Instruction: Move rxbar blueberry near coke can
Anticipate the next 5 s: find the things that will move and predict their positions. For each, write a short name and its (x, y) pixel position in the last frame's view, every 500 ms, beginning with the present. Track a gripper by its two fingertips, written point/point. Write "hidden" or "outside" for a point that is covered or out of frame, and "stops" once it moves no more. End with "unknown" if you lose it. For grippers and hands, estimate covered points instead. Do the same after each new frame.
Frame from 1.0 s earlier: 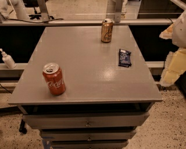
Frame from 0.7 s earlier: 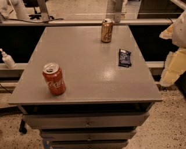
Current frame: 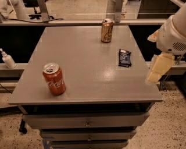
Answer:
dark blue rxbar blueberry: (125, 58) (125, 58) (125, 58) (125, 58) (125, 58) (124, 59) (122, 60) (121, 61) (121, 61) (117, 61) (108, 57)
robot gripper with yellow fingers: (149, 83)/(149, 39) (133, 78)/(140, 41) (121, 72)/(134, 43) (116, 68)/(130, 44) (113, 67)/(128, 47) (113, 66)/(124, 51) (114, 65)/(121, 55) (114, 65)/(118, 58) (114, 64)/(117, 59) (111, 60)/(113, 56) (104, 51)/(104, 48)

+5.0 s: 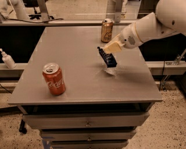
dark blue rxbar blueberry: (108, 57) (101, 59) (95, 61) (88, 63) (82, 67) (76, 71) (74, 73) (75, 75) (76, 76) stops
robot gripper with yellow fingers: (104, 51)/(104, 48) (99, 52)/(99, 49) (93, 53)/(93, 50) (86, 55)/(85, 52) (80, 59)/(79, 56) (74, 64)/(74, 61) (73, 66)/(72, 63) (72, 68)/(74, 63) (71, 71)/(78, 61) (70, 75)/(85, 56) (80, 73)/(96, 50)

